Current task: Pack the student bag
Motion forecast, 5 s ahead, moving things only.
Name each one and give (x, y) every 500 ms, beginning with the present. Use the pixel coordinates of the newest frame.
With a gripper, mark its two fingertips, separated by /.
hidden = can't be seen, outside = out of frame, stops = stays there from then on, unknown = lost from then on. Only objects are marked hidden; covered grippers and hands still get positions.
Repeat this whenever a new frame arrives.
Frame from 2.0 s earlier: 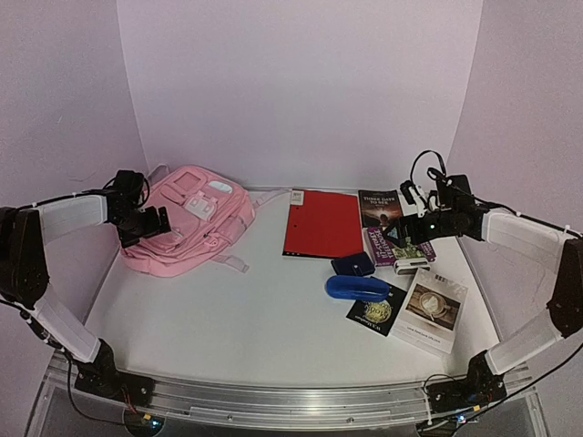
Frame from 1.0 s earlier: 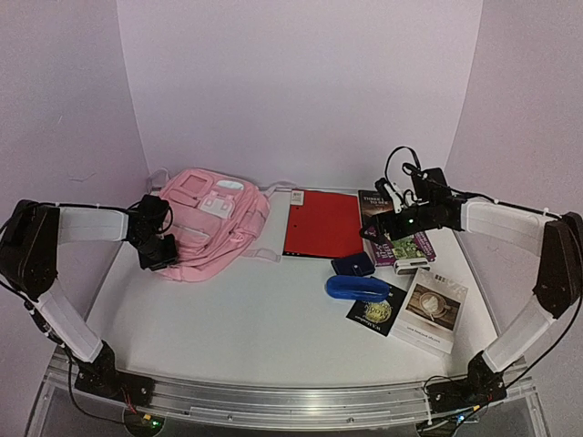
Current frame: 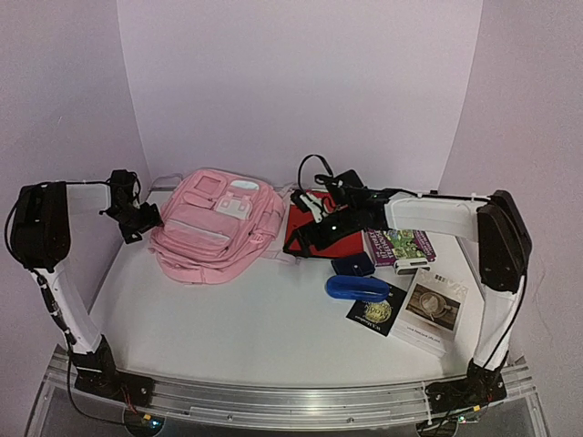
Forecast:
pink backpack: (217, 226) (216, 226) (216, 226) (214, 228) (207, 238) (205, 244) (206, 245) (208, 246) (211, 245) (218, 238) (220, 236)
left gripper: (141, 239)/(161, 222) (141, 236)/(161, 219) (142, 233)/(161, 216) (145, 234)/(160, 220) (157, 249)/(159, 246) (158, 255)/(160, 252) (159, 256)/(161, 252) (160, 257)/(162, 253) (151, 258)/(163, 241) (147, 259)/(156, 247) (155, 252)/(158, 247)
right gripper: (283, 249)/(305, 257) (271, 257)/(292, 264) (258, 266)/(278, 271) (245, 270)/(265, 275) (240, 261)/(257, 266) (233, 262)/(251, 269) (211, 269)/(232, 281) (189, 276)/(213, 292) (190, 279)/(213, 295) (202, 254)/(222, 270) (204, 245)/(224, 261)

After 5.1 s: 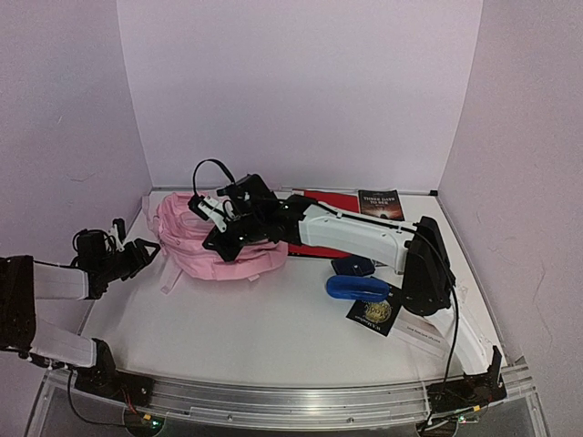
left gripper: (158, 249)/(160, 246) (162, 247)/(165, 244) (167, 245)/(169, 241) (171, 243)/(173, 240) (171, 247)/(173, 243) (173, 248)/(174, 244) (174, 247)/(175, 242) (171, 248)/(173, 243) (166, 249)/(168, 246) (174, 257)/(175, 252) (172, 264)/(173, 260)
right gripper: (203, 245)/(223, 260) (202, 243)/(220, 256) (201, 241)/(218, 250) (200, 239)/(215, 246) (201, 238)/(216, 244) (201, 236)/(216, 242) (201, 235)/(216, 241) (201, 235)/(216, 241) (200, 234)/(215, 240) (200, 232)/(215, 239) (194, 242)/(210, 252)

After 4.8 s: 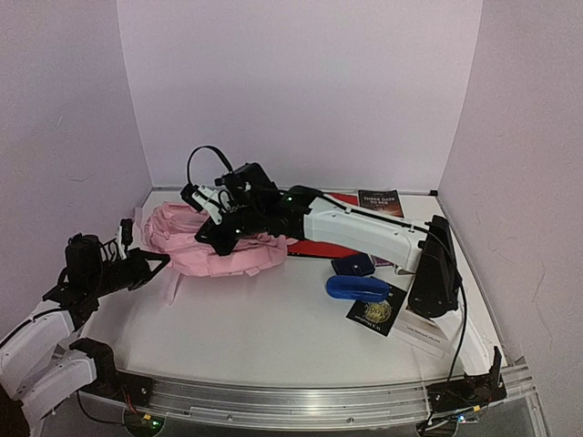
pink backpack: (216, 239) (208, 241) (206, 239) (206, 237) (212, 239) (212, 239) (210, 234) (207, 230) (203, 230) (199, 235) (196, 238)
left gripper: (169, 260)/(169, 256) (179, 272)/(180, 269) (189, 272)/(189, 268) (200, 277)/(201, 272) (195, 242)/(190, 237) (186, 250)/(183, 242) (185, 250)/(183, 242) (176, 230)/(174, 219) (188, 223)/(185, 205) (202, 249)/(201, 231) (209, 265)/(215, 251)
right gripper: (195, 238)/(210, 246) (193, 252)/(208, 264) (197, 254)/(211, 269) (205, 259)/(220, 275) (216, 263)/(236, 273) (227, 285)/(247, 294) (232, 276)/(250, 284) (241, 270)/(259, 279) (239, 267)/(256, 277) (244, 261)/(261, 270) (249, 264)/(270, 272)

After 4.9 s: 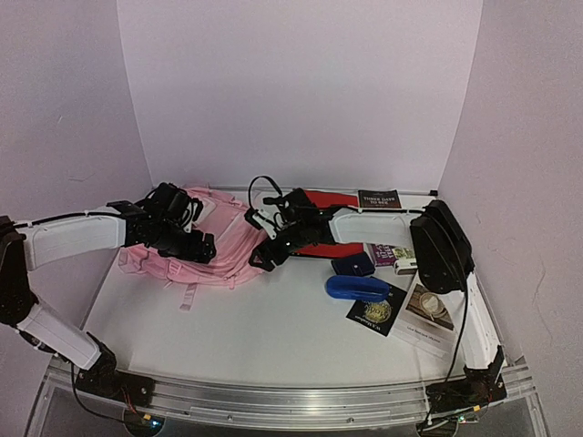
left gripper: (210, 263)/(215, 249) (205, 276)/(215, 263) (200, 289)/(215, 277) (203, 279)/(217, 270) (207, 269)/(218, 263) (210, 260)/(219, 256) (207, 259)/(216, 254) (208, 261)/(217, 257) (206, 262)/(215, 258) (202, 264)/(211, 261) (197, 267)/(206, 263)
right gripper: (249, 263)/(270, 271) (250, 269)/(273, 276) (251, 275)/(277, 281) (248, 270)/(269, 279) (245, 264)/(261, 276) (242, 259)/(255, 274) (247, 262)/(259, 278) (249, 265)/(265, 283) (250, 266)/(267, 280) (252, 267)/(268, 278) (255, 268)/(269, 277)

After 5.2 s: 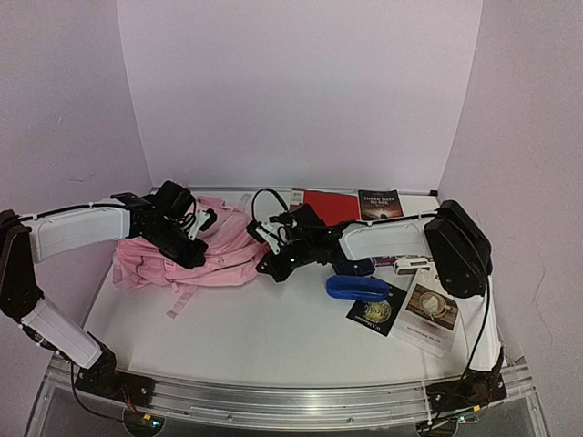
pink backpack: (191, 244) (195, 246) (200, 247) (202, 249) (201, 250) (198, 257) (194, 260) (195, 261) (198, 261) (195, 268) (191, 266)
left gripper: (195, 268)/(204, 264) (202, 277)/(210, 273) (210, 287)/(217, 283) (207, 295)/(217, 287) (189, 297)/(207, 282) (194, 298)/(213, 285) (205, 309)/(224, 295) (199, 309)/(217, 295) (193, 304)/(209, 292) (162, 300)/(173, 293) (157, 294)/(168, 286)
right gripper: (256, 269)/(270, 276) (251, 276)/(261, 282) (245, 285)/(252, 289) (248, 285)/(252, 289) (258, 278)/(262, 282) (247, 289)/(251, 292) (241, 296)/(245, 299) (247, 291)/(250, 295) (255, 284)/(258, 287) (258, 257)/(262, 261) (261, 243)/(269, 249)

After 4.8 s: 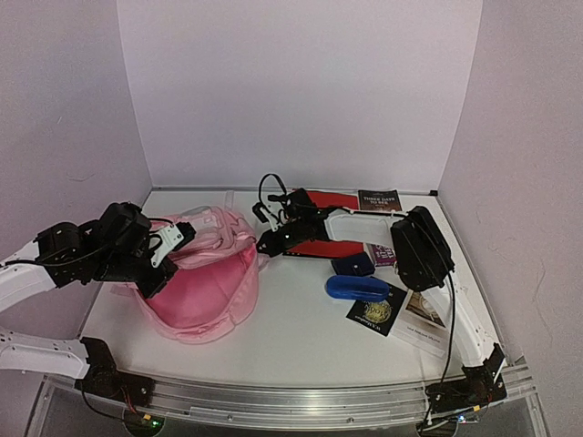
pink backpack: (193, 271) (189, 258) (184, 249) stops
red folder: (323, 223) (324, 223) (324, 223) (324, 223) (323, 223) (322, 222) (320, 222) (314, 222) (312, 225) (307, 225) (301, 221)
left gripper: (148, 298)/(159, 290) (170, 288)/(181, 279) (208, 256)/(221, 242) (255, 243)/(265, 227) (276, 250)/(284, 237) (280, 245)/(288, 234) (283, 240)/(291, 231) (276, 247)/(288, 235) (275, 251)/(285, 239) stops
right gripper: (256, 248)/(260, 252) (269, 237)/(283, 244) (301, 223)/(319, 230) (328, 223)/(343, 228) (332, 228)/(344, 233) (332, 228)/(343, 232) (332, 228)/(342, 232) (330, 226)/(340, 230) (341, 227)/(350, 231) (325, 229)/(334, 234) (311, 228)/(320, 235)

